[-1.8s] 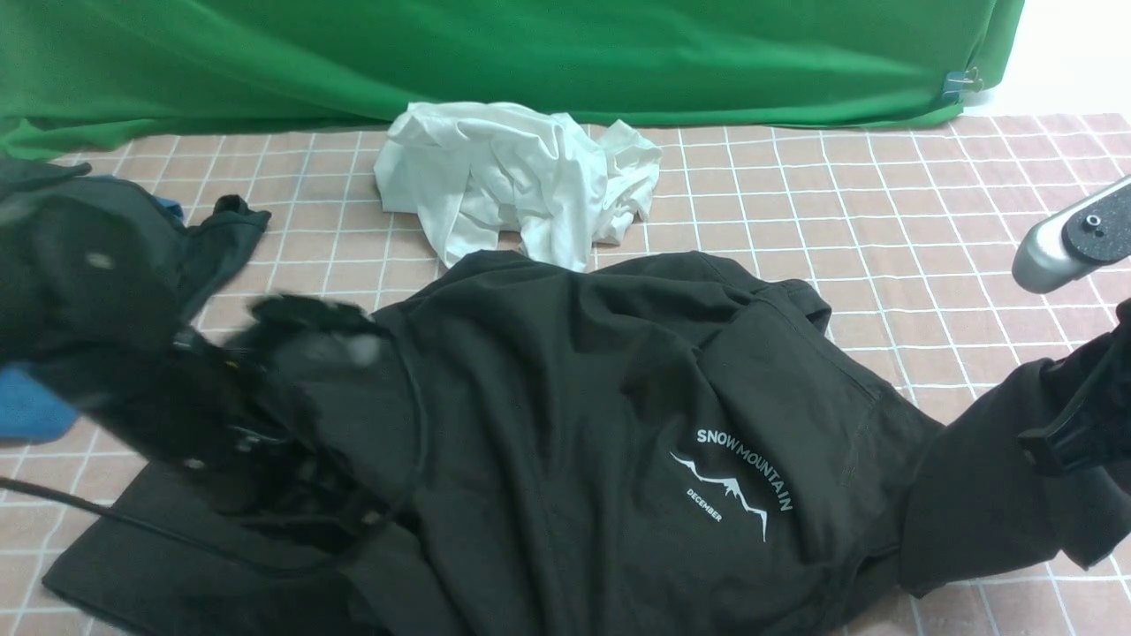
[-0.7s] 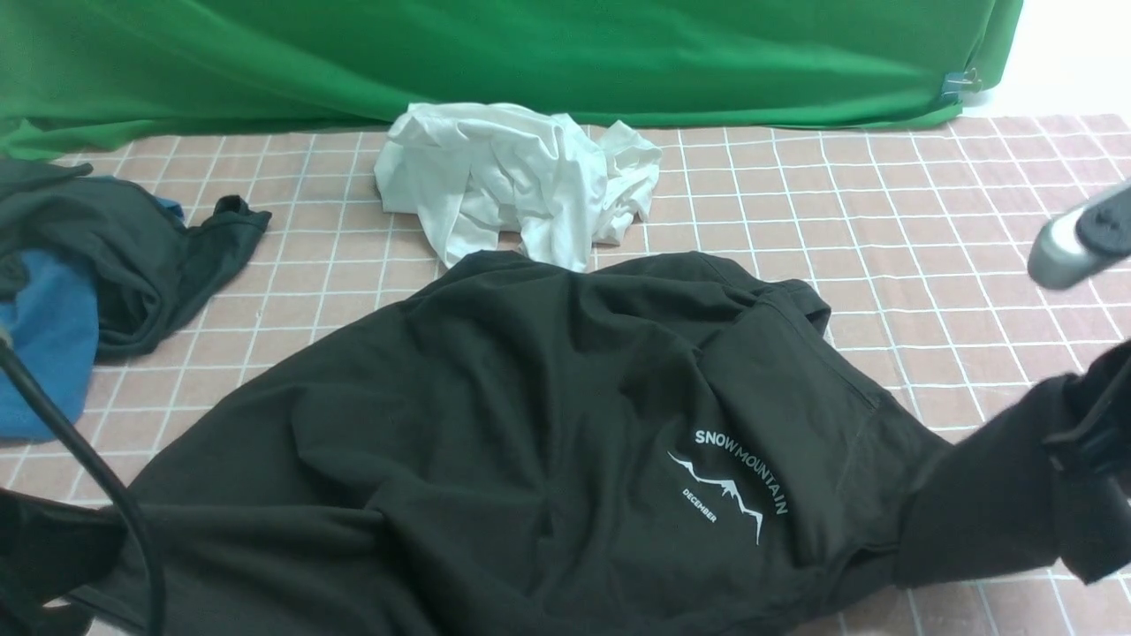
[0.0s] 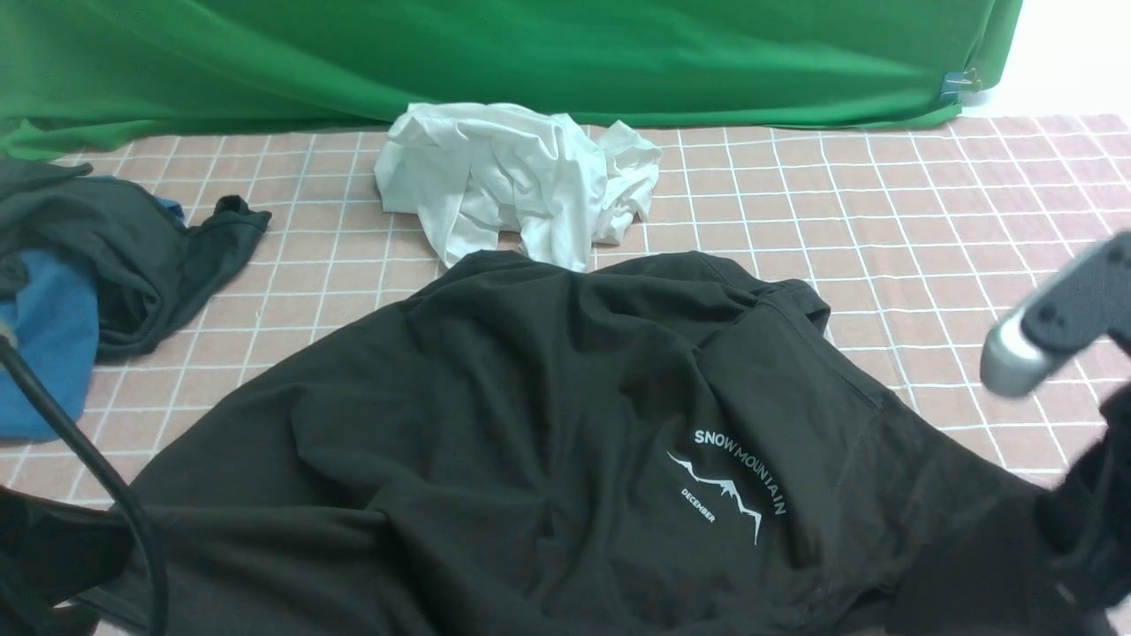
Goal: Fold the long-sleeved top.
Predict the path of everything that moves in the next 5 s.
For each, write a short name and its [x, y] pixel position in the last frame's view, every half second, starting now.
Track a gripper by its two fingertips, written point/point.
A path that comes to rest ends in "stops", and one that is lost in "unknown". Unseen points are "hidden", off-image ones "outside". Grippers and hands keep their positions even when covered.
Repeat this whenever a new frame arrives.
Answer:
black long-sleeved top: [580, 484] [580, 486] [580, 487] [580, 488] [580, 488] [580, 488] [541, 342] [627, 177] [592, 283] [702, 128] [783, 27]
right gripper: [1046, 562]/[1064, 587] [990, 519]/[1009, 545] [934, 476]/[955, 504] [885, 422]/[904, 452] [862, 420]/[884, 443] [857, 424]/[879, 445] outside outside outside outside outside

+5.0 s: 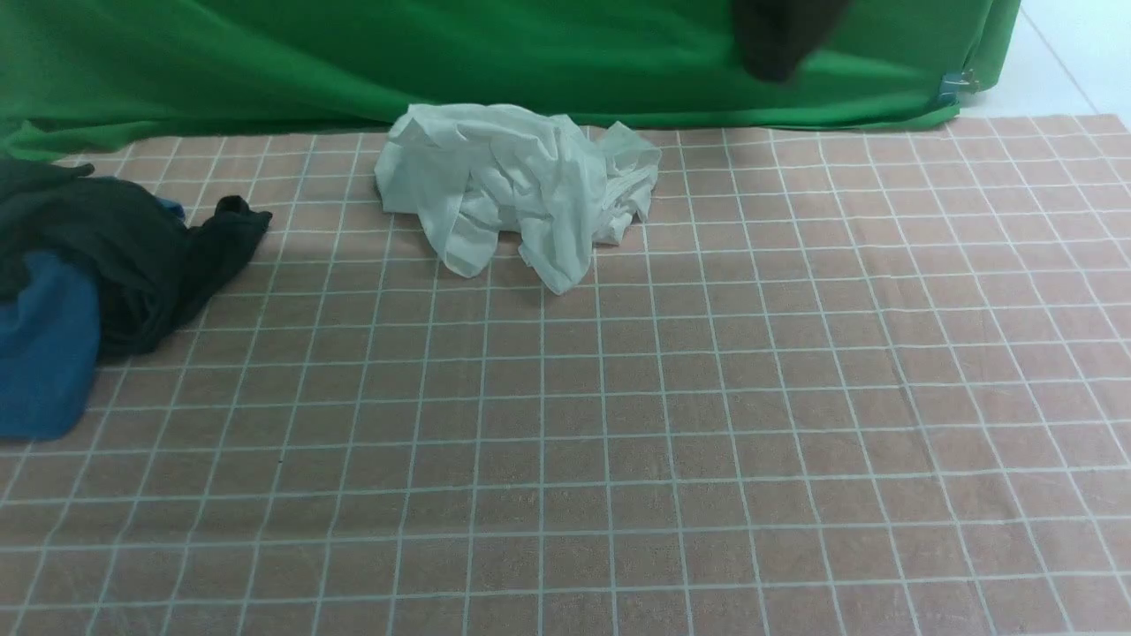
black long-sleeved top: [783, 27] [742, 297] [676, 432] [705, 406] [702, 404] [698, 406] [698, 406] [691, 406] [656, 412] [620, 436] [588, 452]
left gripper: outside [150, 274]/[150, 300] [110, 378]/[108, 403] [148, 402]/[144, 424] [165, 391]/[161, 416] [170, 392]/[167, 417] [176, 396]/[172, 421] [179, 397]/[175, 422] [170, 385]/[166, 410] [153, 371]/[150, 397] [134, 389]/[130, 416]
right gripper: outside outside outside [986, 173]/[997, 194] [992, 508]/[1016, 531] [978, 599]/[1005, 620] [960, 608]/[985, 627] [952, 614]/[975, 632] [981, 609]/[1004, 631] outside outside

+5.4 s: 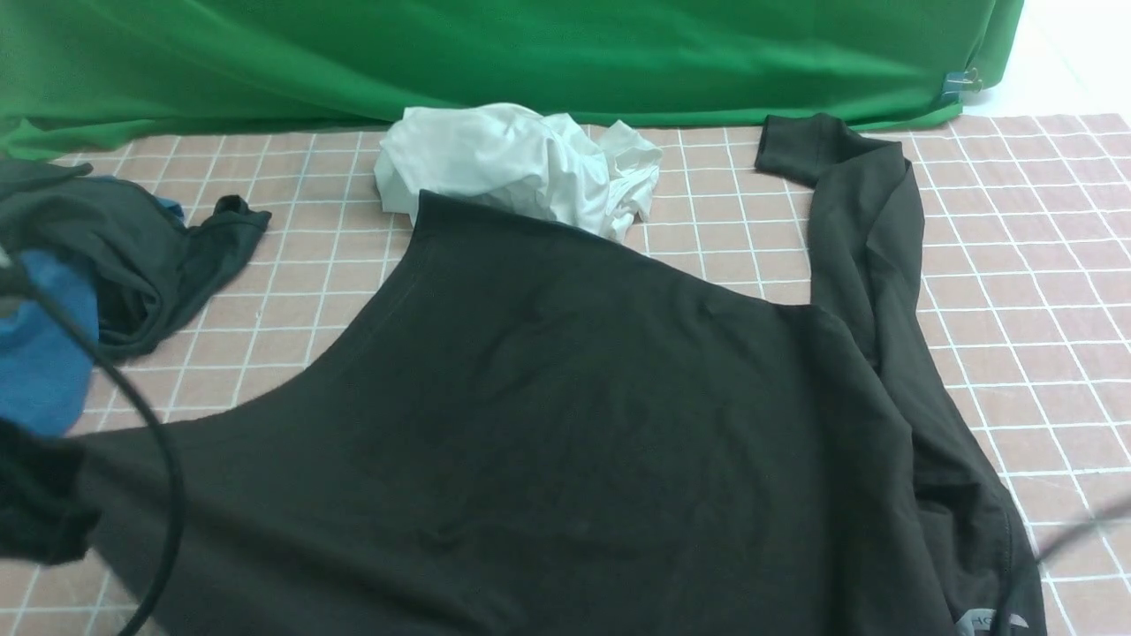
left gripper: [88, 463]/[85, 489] outside outside outside [14, 516]/[21, 562] [17, 513]/[27, 562] [20, 512]/[31, 562] stops
right gripper: outside outside [707, 516]/[778, 587] [748, 567]/[807, 610] outside outside outside outside outside outside outside

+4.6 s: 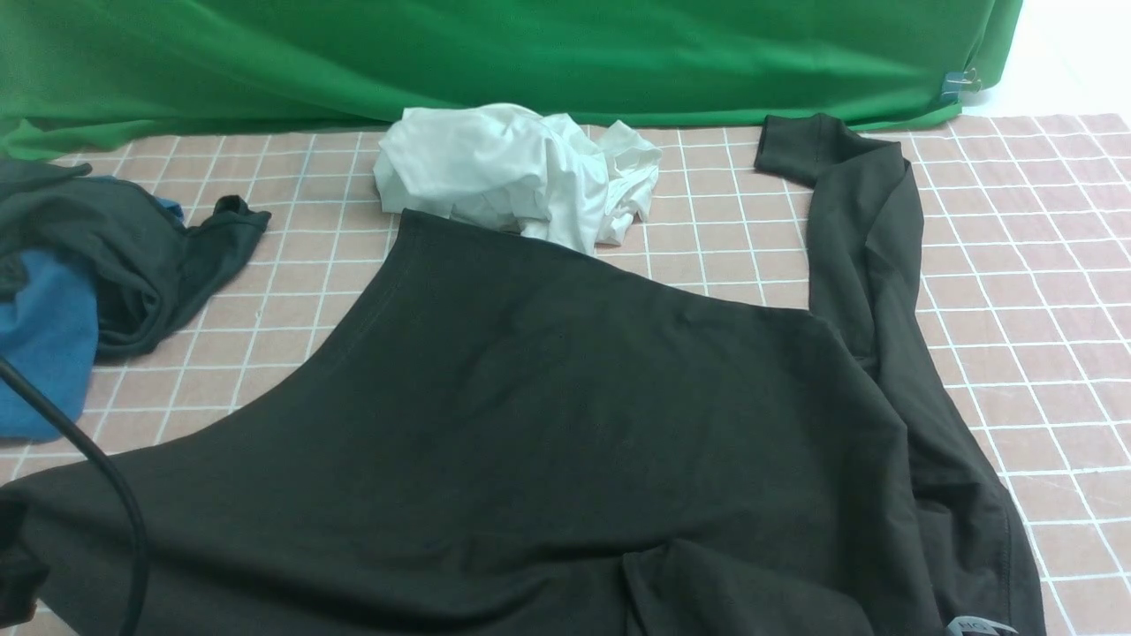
right gripper: outside outside outside [668, 481]/[696, 504] [607, 367]/[634, 387] [568, 281]/[592, 299] [562, 294]/[594, 314] [527, 332]/[577, 358] [480, 388]/[532, 401] [477, 359]/[522, 368] [485, 309]/[521, 316]

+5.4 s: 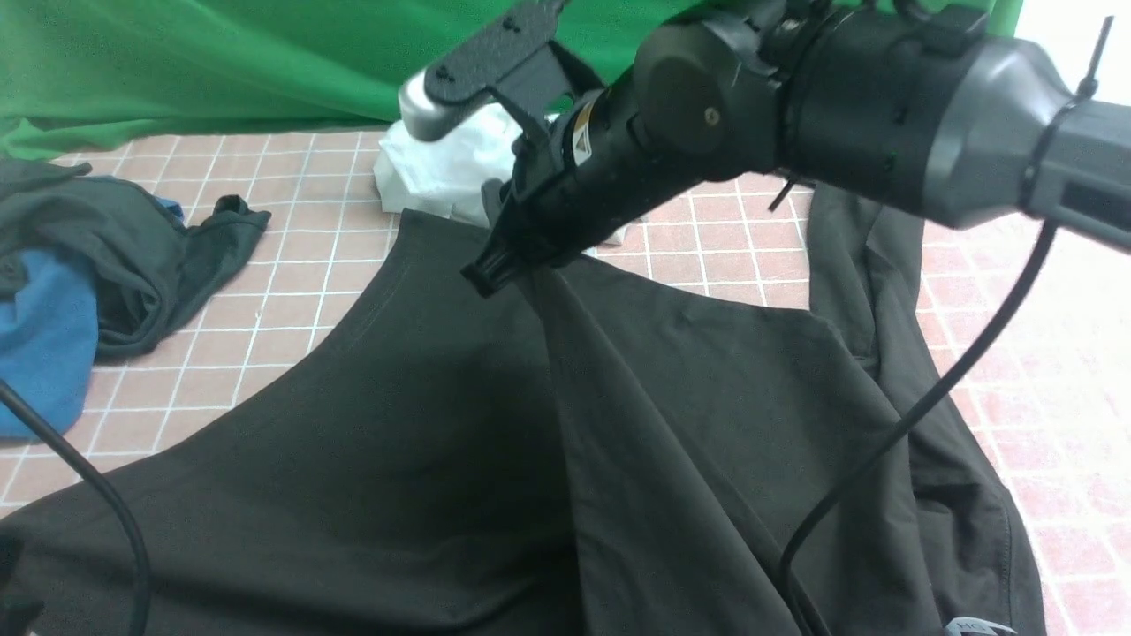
right gripper: [491, 269]/[520, 274] [466, 282]/[506, 289] [448, 317]/[500, 328] [477, 383]/[505, 387] [482, 401]/[505, 406] [497, 364]/[517, 372] outside outside outside outside outside

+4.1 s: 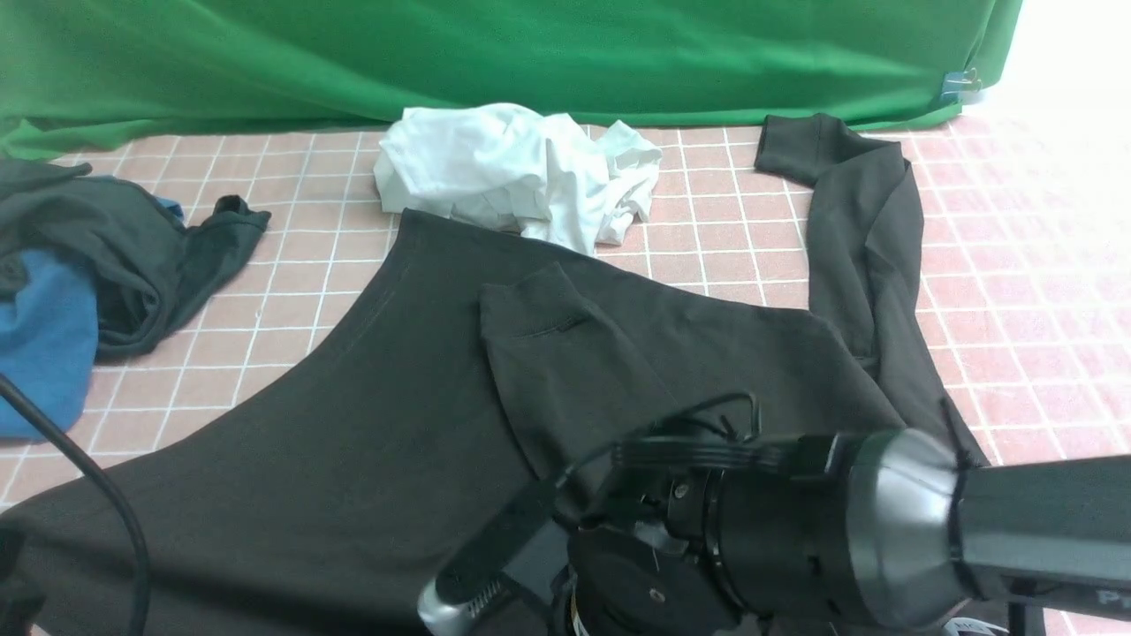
black long-sleeved top: [562, 466] [562, 466] [562, 466] [562, 466] [562, 466] [562, 466] [565, 466] [572, 465] [593, 461] [636, 452] [645, 450]
left gripper: [14, 548]/[25, 590] [19, 546]/[29, 589] [24, 545]/[33, 588] [28, 544]/[37, 587] [23, 546]/[32, 588] [17, 547]/[28, 589] [17, 543]/[28, 587] [24, 533]/[35, 578] [31, 529]/[41, 575] [39, 536]/[47, 582] [41, 534]/[48, 583]
right gripper: outside outside outside outside outside outside [894, 374]/[922, 418] [912, 381]/[931, 412] [935, 351]/[950, 373] [967, 265]/[985, 284] [961, 185]/[998, 183]

